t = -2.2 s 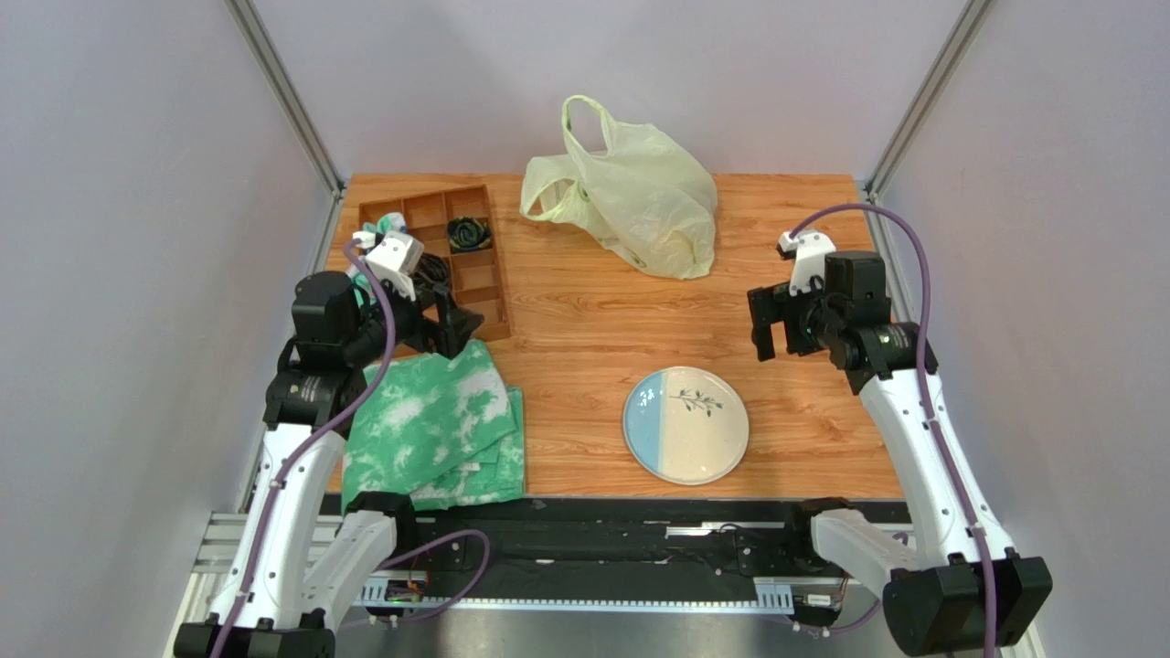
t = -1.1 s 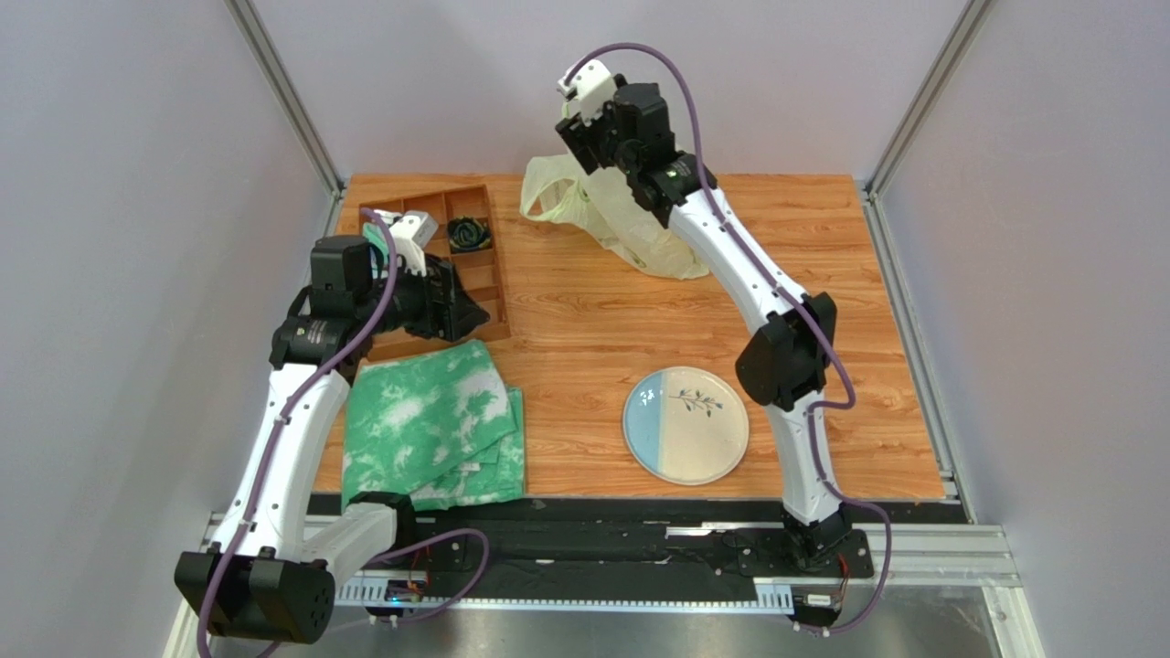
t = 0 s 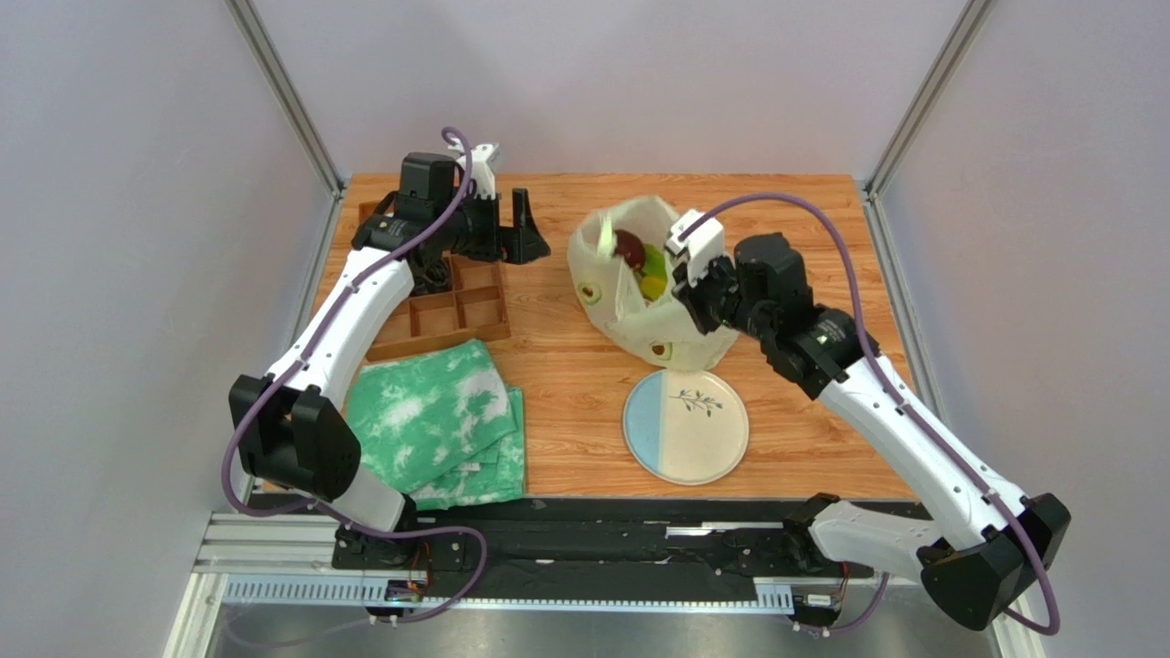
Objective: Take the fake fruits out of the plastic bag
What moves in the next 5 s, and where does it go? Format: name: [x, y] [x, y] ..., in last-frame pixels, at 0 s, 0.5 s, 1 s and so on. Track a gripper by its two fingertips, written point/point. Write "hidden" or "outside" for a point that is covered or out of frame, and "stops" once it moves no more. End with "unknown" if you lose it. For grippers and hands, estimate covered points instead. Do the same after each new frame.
pale green plastic bag: [643, 289] [633, 301] [643, 302] [652, 251] [656, 268] [670, 301] [677, 308] [672, 310] [673, 300] [679, 285] [680, 291]
yellow pear with stem: [653, 287] [629, 307] hidden hidden [629, 313] [628, 317] [626, 318] [628, 315] [634, 308] [635, 304] [641, 312]
dark red apple: [627, 249] hidden hidden hidden hidden hidden hidden [617, 302] [619, 294] [619, 290] hidden
watermelon slice: hidden [649, 318] [651, 317] hidden [673, 303] hidden hidden hidden [671, 305] [677, 294] [676, 304]
green fruit: [653, 265] [653, 292] [654, 287] hidden [642, 296] hidden hidden hidden hidden [651, 274] [651, 286]
robot's left gripper: [508, 246]/[548, 249] [558, 235]/[588, 269] [573, 304]/[595, 346] [567, 183]/[567, 183] [589, 208]/[589, 208] [587, 337]/[587, 337] [600, 307]/[600, 307] [583, 287]/[583, 287] [590, 287]/[590, 287] [593, 285]/[593, 285] [601, 291]/[601, 291]
robot's right gripper: [674, 291]/[674, 291] [687, 334]/[687, 334] [684, 326]/[684, 326] [711, 191]/[711, 191] [745, 217]/[745, 217] [722, 314]/[763, 284] [677, 317]/[681, 313] [654, 329]/[654, 327] [687, 280]/[687, 279] [734, 282]/[742, 277] [705, 306]/[706, 306]

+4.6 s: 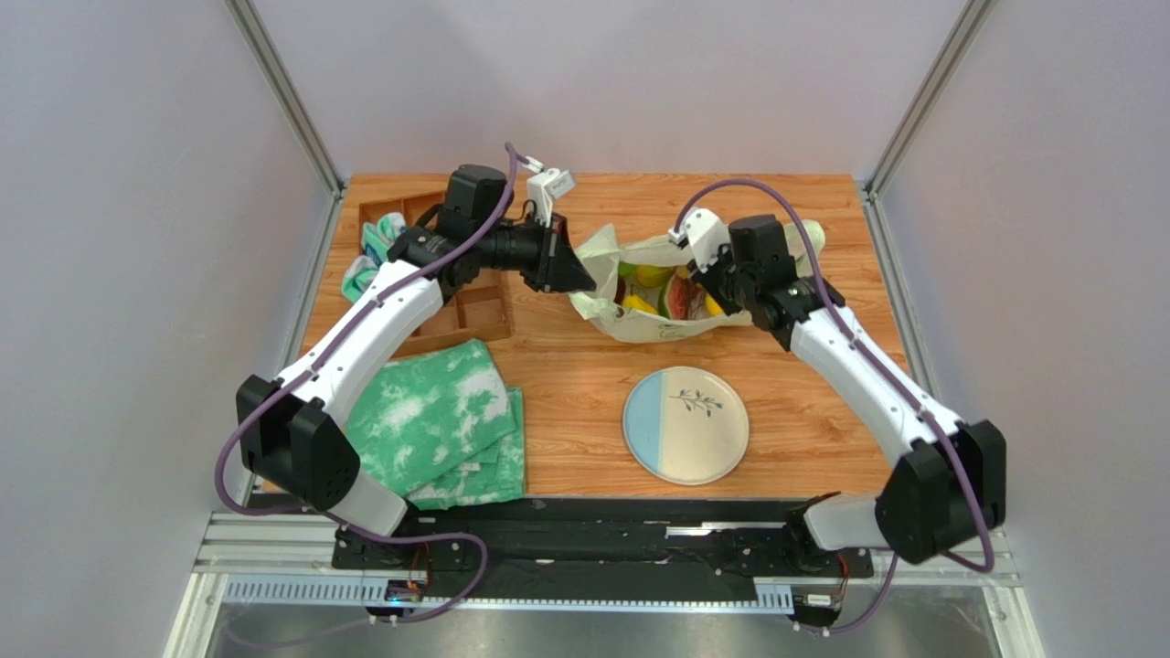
pale green plastic bag: [680, 285] [680, 293] [680, 290] [680, 285] [676, 285] [681, 286] [691, 284] [693, 281] [687, 284] [674, 295] [667, 306]
yellow lemon: [717, 303] hidden hidden hidden [693, 320] [702, 362] [709, 391] [704, 390] [697, 393] [697, 381] [693, 378]
robot's left gripper: [596, 286]/[596, 286] [601, 292]/[601, 292] [601, 296]/[601, 296] [603, 301]/[603, 301] [615, 282]/[615, 282] [611, 288]/[611, 288] [599, 295]/[599, 295] [599, 300]/[599, 300] [595, 311]/[595, 311] [579, 339]/[579, 339] [565, 355]/[565, 355]
robot's right gripper: [715, 288]/[721, 282] [717, 322]/[718, 321] [710, 303]/[725, 291] [716, 313]/[739, 295] [694, 269]/[719, 240] [683, 431]/[689, 395] [686, 400]/[699, 368] [688, 400]/[701, 364] [666, 358]/[693, 308] [702, 306]/[719, 287] [733, 361]/[753, 339]

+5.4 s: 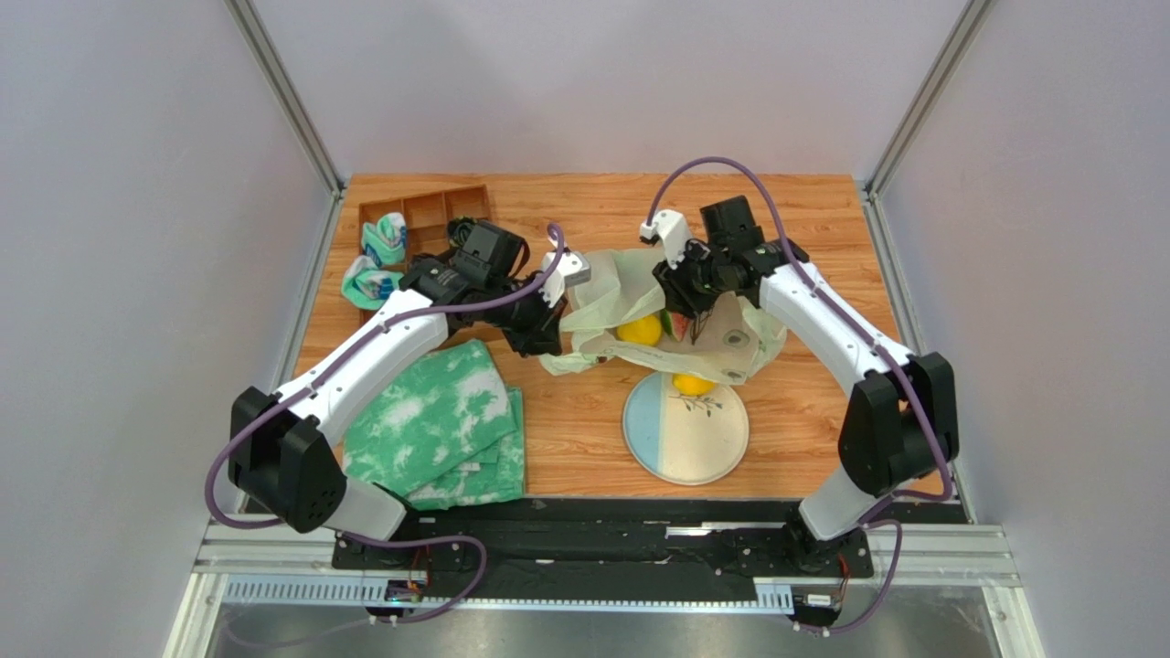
pale green plastic bag: [673, 316] [673, 316] [669, 314] [666, 308] [669, 310] [668, 306] [654, 293] [650, 290] [652, 292] [653, 292] [662, 296]
yellow pear with stem: [640, 327] [638, 327] [633, 322] [649, 316] [652, 314] [671, 311] [680, 372] [674, 399] [666, 405] stops
watermelon slice: [678, 324] hidden hidden [678, 306] [693, 311] hidden [682, 300] hidden hidden hidden [682, 309]
robot's left gripper: [561, 352]/[561, 352] [571, 335]/[571, 335] [577, 330]/[577, 330] [577, 332]/[577, 332] [579, 329]/[579, 329] [572, 304]/[572, 304] [564, 271]/[564, 271] [561, 280]/[561, 280] [561, 284]/[561, 284] [562, 285]/[562, 285] [574, 307]/[574, 307]
robot's right gripper: [668, 308]/[676, 298] [658, 333]/[673, 314] [638, 335]/[663, 313] [626, 308]/[636, 300] [639, 292]/[647, 282] [656, 292]/[663, 279] [667, 387]/[669, 374] [643, 396]/[644, 383] [643, 406]/[644, 383] [636, 387]/[641, 345] [643, 296]/[655, 280]

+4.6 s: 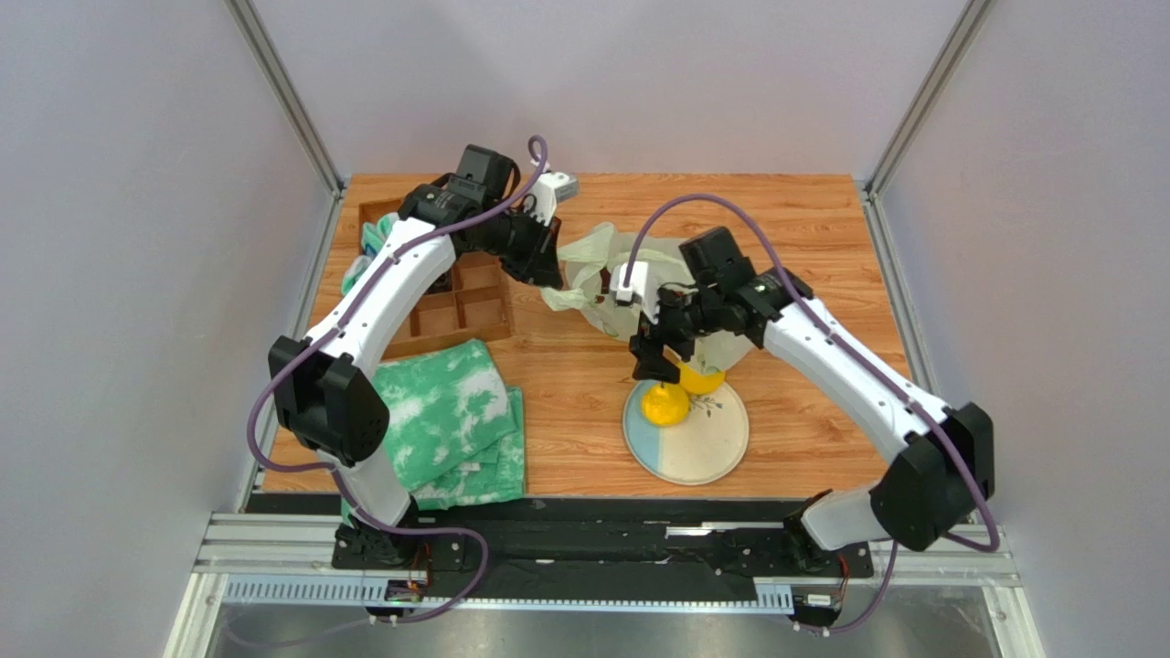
pale green plastic bag: [653, 292] [664, 296] [669, 268] [676, 255] [692, 311] [698, 312] [702, 303] [701, 309] [693, 316] [681, 316] [691, 297]
watermelon slice: hidden [682, 309] hidden hidden [718, 319] [713, 329] [714, 317] [712, 323] [708, 328] [700, 324] [694, 301]
robot's left gripper: [562, 285]/[562, 285] [577, 314]/[577, 314] [555, 350]/[555, 350] [586, 188]/[586, 188] [598, 329]/[598, 329] [612, 293]/[612, 293] [605, 286]/[605, 286] [612, 304]/[612, 304] [576, 358]/[576, 358] [567, 363]/[567, 363] [593, 342]/[593, 342]
robot's right gripper: [635, 376]/[642, 335] [645, 292]/[655, 280] [708, 317]/[718, 309] [784, 194]/[799, 187] [775, 340]/[803, 330] [708, 330]/[735, 312] [709, 258]/[741, 246] [709, 317]/[737, 309] [666, 340]/[692, 327] [646, 324]/[678, 311] [668, 301]/[706, 292]

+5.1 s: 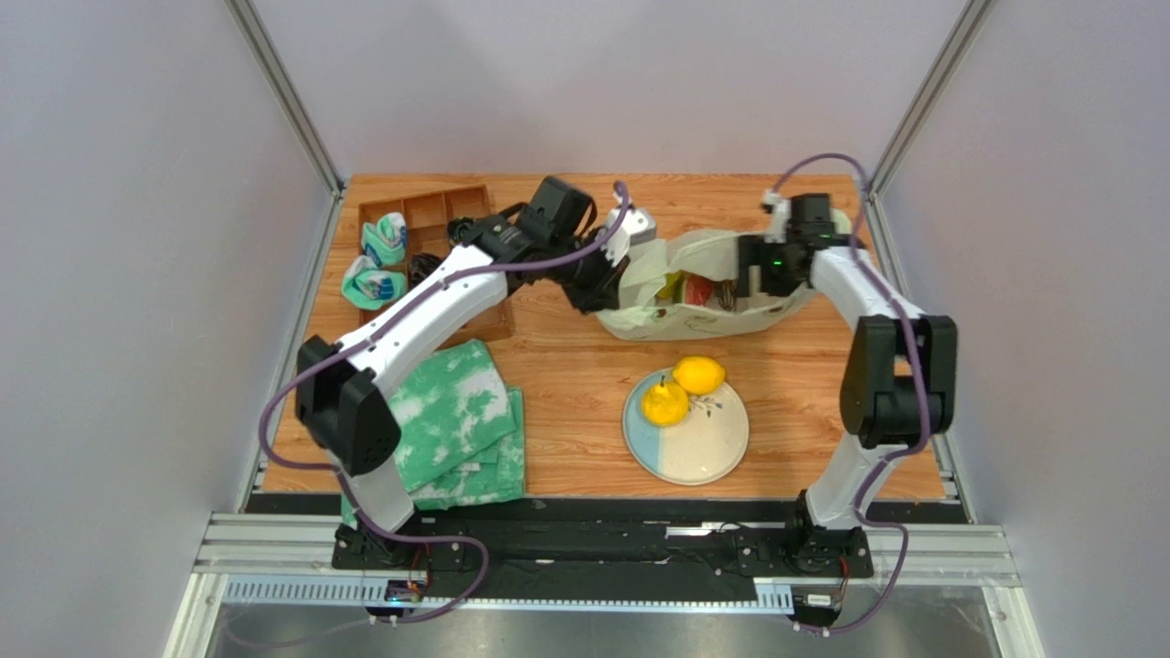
pale green plastic bag: [706, 287] [767, 311] [746, 309] [741, 321] [742, 323] [745, 322] [736, 314] [728, 306] [730, 289] [766, 295] [786, 335]
watermelon slice: [697, 291] [767, 314] hidden hidden hidden [748, 338] hidden [720, 313] [728, 303] [770, 296] [786, 342]
green fruit: [673, 287] [740, 303] hidden hidden hidden [726, 298] [698, 294] hidden [697, 282] [739, 287] hidden
robot's left gripper: [618, 310]/[618, 310] [684, 315]/[684, 315] [658, 336]/[658, 336] [652, 333]/[652, 333] [654, 335]/[654, 335] [655, 337]/[655, 337] [660, 337]/[660, 337] [661, 336]/[661, 336] [657, 323]/[657, 323] [682, 285]/[682, 285] [701, 319]/[701, 319]
robot's right gripper: [736, 293]/[778, 292] [824, 351]/[876, 350] [741, 332]/[768, 321] [728, 380]/[743, 370] [721, 370]/[742, 354] [707, 335]/[728, 331] [668, 307]/[704, 306] [665, 299]/[678, 297] [717, 279]/[728, 275] [850, 317]/[869, 320] [807, 402]/[839, 384]

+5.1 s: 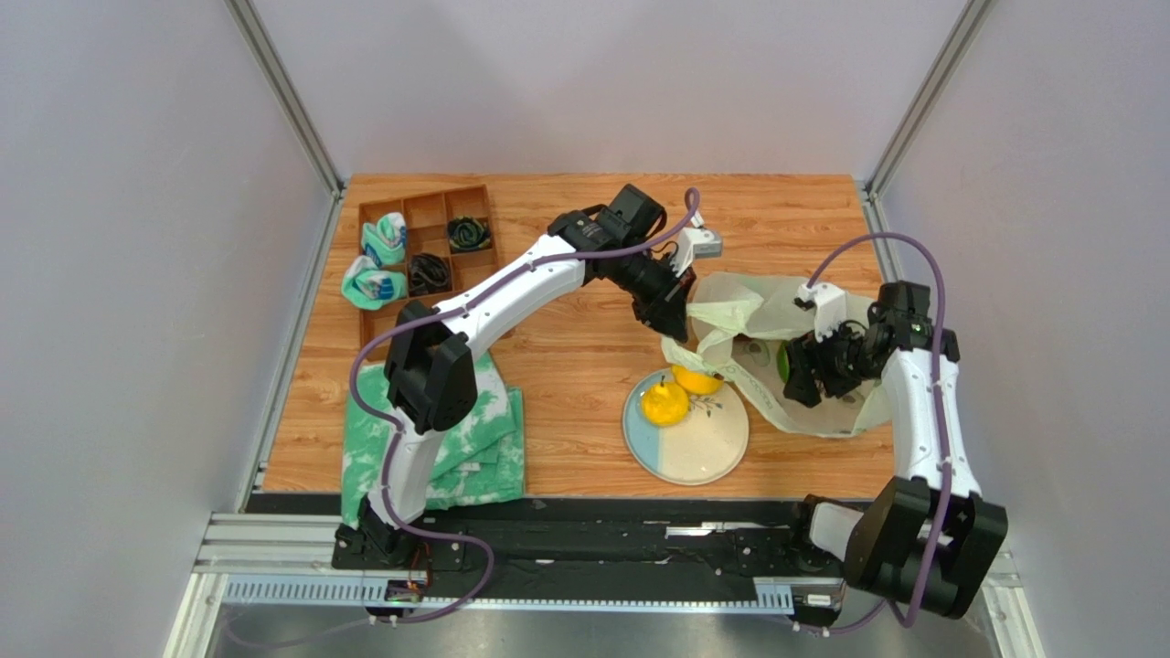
pale green plastic bag: [790, 351] [797, 340] [783, 331] [776, 311] [774, 308] [773, 300] [777, 292] [774, 293] [763, 301] [754, 312] [753, 319]
dark red apple: hidden [753, 320] [746, 304] hidden hidden [756, 345] [724, 420] [715, 408] stops
watermelon slice: [788, 362] [802, 356] [801, 349] [791, 324] [790, 322] hidden hidden hidden hidden [768, 334] [771, 339]
green fruit: hidden [784, 327] [777, 322] [766, 313] hidden [745, 292] [749, 292] [744, 292] hidden [753, 300] [755, 308]
robot's left gripper: [687, 339]/[687, 339] [693, 324]/[693, 324] [691, 325]/[691, 325] [692, 326]/[692, 326] [687, 319]/[687, 319] [682, 302]/[682, 302] [684, 296]/[684, 296] [680, 312]/[680, 312] [674, 318]/[674, 318] [658, 339]/[658, 339] [644, 343]/[644, 343]
robot's right gripper: [786, 393]/[814, 376] [751, 333]/[784, 319] [727, 313]/[762, 298] [711, 312]/[736, 299] [744, 302]/[775, 280] [755, 355]/[774, 313] [734, 438]/[731, 398] [723, 439]/[719, 389] [744, 339]/[773, 282] [784, 368]/[796, 358] [769, 370]/[798, 352]

